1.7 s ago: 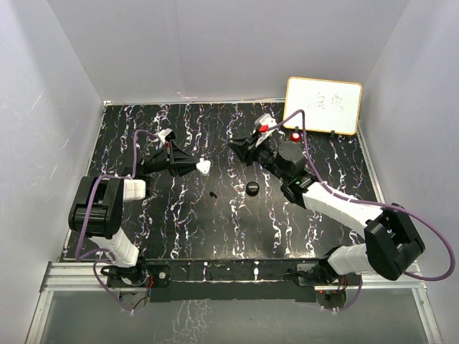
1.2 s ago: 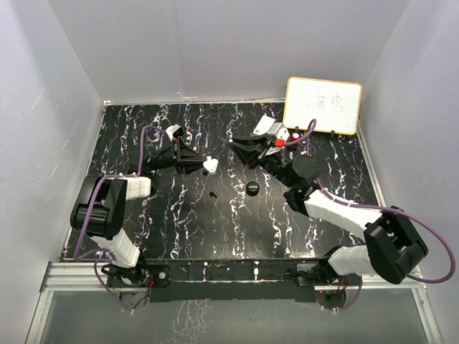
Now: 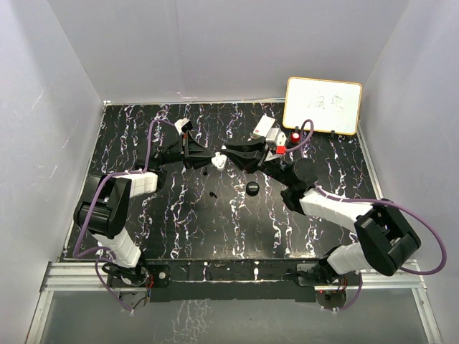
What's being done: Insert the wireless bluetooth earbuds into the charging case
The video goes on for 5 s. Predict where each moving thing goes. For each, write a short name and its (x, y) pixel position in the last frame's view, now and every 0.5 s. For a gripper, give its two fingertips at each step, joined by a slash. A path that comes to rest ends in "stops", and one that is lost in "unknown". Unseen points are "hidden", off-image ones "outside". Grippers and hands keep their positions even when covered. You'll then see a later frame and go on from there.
robot's left gripper: (217, 157)/(217, 154) (218, 157)/(217, 155) (218, 157)/(217, 155) (218, 158)/(217, 155) (218, 157)/(217, 154) (218, 157)/(217, 154) (218, 157)/(217, 154) (218, 156)/(217, 153) (218, 155)/(217, 153) (218, 155)/(218, 152) (218, 147)/(217, 145)
robot's right gripper: (222, 148)/(224, 144) (220, 152)/(222, 147) (219, 153)/(221, 149) (219, 154)/(221, 150) (218, 155)/(220, 150) (219, 155)/(220, 150) (219, 155)/(221, 151) (219, 155)/(221, 151) (220, 155)/(223, 149) (228, 145)/(237, 132) (240, 163)/(256, 153)

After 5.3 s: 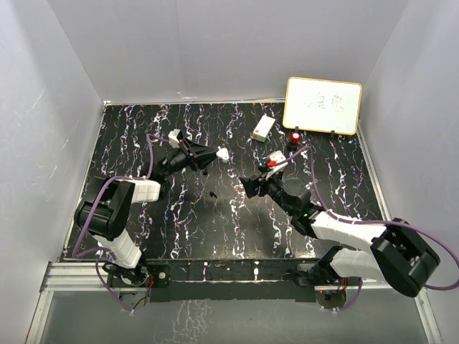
white charging case: (223, 154) (228, 157) (229, 159) (230, 159) (230, 158) (228, 157) (221, 154) (210, 146) (206, 151) stops
robot's left gripper: (220, 152)/(219, 149) (225, 154)/(225, 151) (226, 158)/(225, 155) (227, 158)/(226, 155) (226, 158)/(226, 155) (225, 160)/(224, 156) (217, 155)/(217, 152) (206, 148)/(207, 146) (200, 154)/(202, 148) (183, 151)/(189, 139) (173, 149)/(180, 137)
robot's right gripper: (240, 177)/(257, 167) (228, 175)/(245, 166) (226, 165)/(244, 156) (228, 162)/(246, 155) (234, 158)/(253, 152) (241, 157)/(262, 152) (260, 160)/(284, 157) (253, 176)/(276, 170) (246, 181)/(267, 175) (237, 176)/(257, 172) (237, 181)/(258, 178)

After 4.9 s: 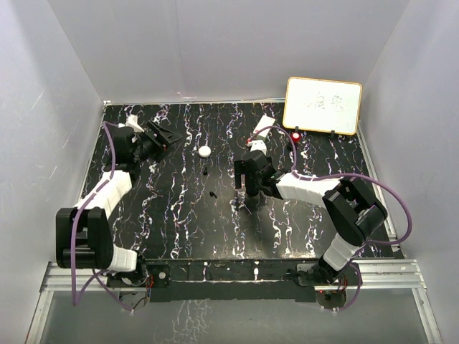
robot's left gripper: (173, 147)/(180, 135) (173, 152)/(180, 141) (172, 153)/(180, 143) (173, 155)/(181, 145) (174, 156)/(182, 146) (179, 158)/(187, 148) (184, 160)/(193, 151) (186, 164)/(195, 155) stops
robot's right gripper: (238, 180)/(258, 178) (238, 181)/(259, 180) (240, 188)/(260, 187) (236, 187)/(255, 186) (228, 183)/(246, 180) (230, 183)/(249, 179) (239, 193)/(257, 186) (238, 191)/(253, 182) (237, 191)/(251, 182) stops

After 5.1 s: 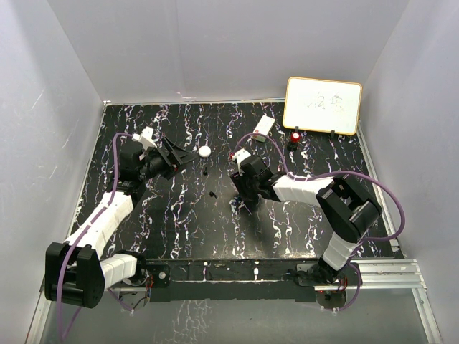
black charging case: hidden hidden (236, 183) (235, 183) (235, 183) (235, 183) (235, 183) (234, 181) (231, 173) (230, 170) (229, 170)
robot's left gripper: (187, 165)/(196, 155) (199, 166)/(206, 158) (218, 181)/(225, 176) (226, 184)/(232, 181) (231, 185)/(235, 183) (232, 185)/(235, 183) (233, 184)/(235, 183) (233, 185)/(235, 184) (228, 173)/(230, 172) (228, 169)/(229, 168) (227, 170)/(228, 168)
robot's right gripper: (241, 192)/(251, 186) (240, 188)/(249, 180) (232, 187)/(239, 176) (231, 189)/(237, 178) (230, 188)/(236, 177) (229, 189)/(236, 177) (229, 189)/(235, 178) (228, 191)/(238, 174) (239, 181)/(258, 164) (241, 168)/(262, 161) (243, 164)/(265, 156)

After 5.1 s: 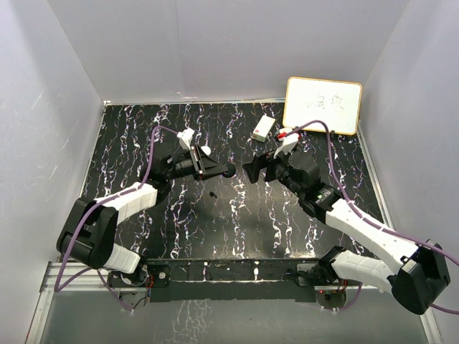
black charging case: (229, 170) (229, 171) (229, 170) (229, 170) (229, 170) (229, 170) (229, 173) (229, 174) (229, 176) (217, 171) (201, 168)
robot's left gripper: (227, 170)/(228, 168) (227, 171)/(228, 169) (227, 171)/(228, 169) (226, 169)/(227, 168) (226, 169)/(227, 167) (227, 169)/(227, 167) (226, 172)/(227, 170) (227, 173)/(228, 171) (228, 176)/(229, 174) (214, 169)/(214, 167) (199, 167)/(199, 165)
robot's right gripper: (243, 164)/(264, 156) (238, 171)/(257, 163) (236, 169)/(255, 161) (233, 169)/(252, 162) (234, 170)/(253, 163) (233, 171)/(252, 164) (233, 172)/(252, 165) (232, 172)/(251, 166) (232, 173)/(250, 167) (240, 168)/(260, 163) (220, 190)/(233, 182)

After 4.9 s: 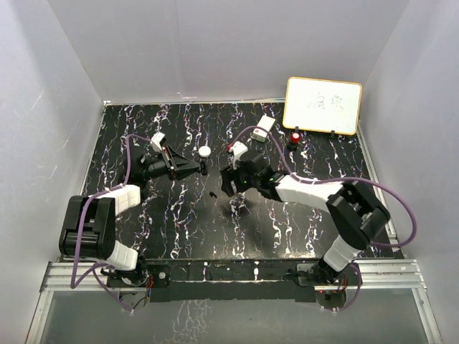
black charging case: (203, 168) (192, 167) (186, 168) (177, 166) (175, 165) stops
robot's left gripper: (200, 167)/(200, 165) (188, 166)/(188, 163) (183, 168)/(182, 165) (174, 165)/(173, 162) (171, 164)/(171, 162) stops
robot's right gripper: (222, 188)/(236, 180) (210, 187)/(223, 178) (202, 182)/(214, 174) (195, 179)/(207, 172) (192, 180)/(203, 173) (191, 182)/(202, 175) (199, 174)/(211, 165) (195, 177)/(204, 167) (194, 181)/(202, 171) (197, 181)/(206, 171) (207, 188)/(217, 179)

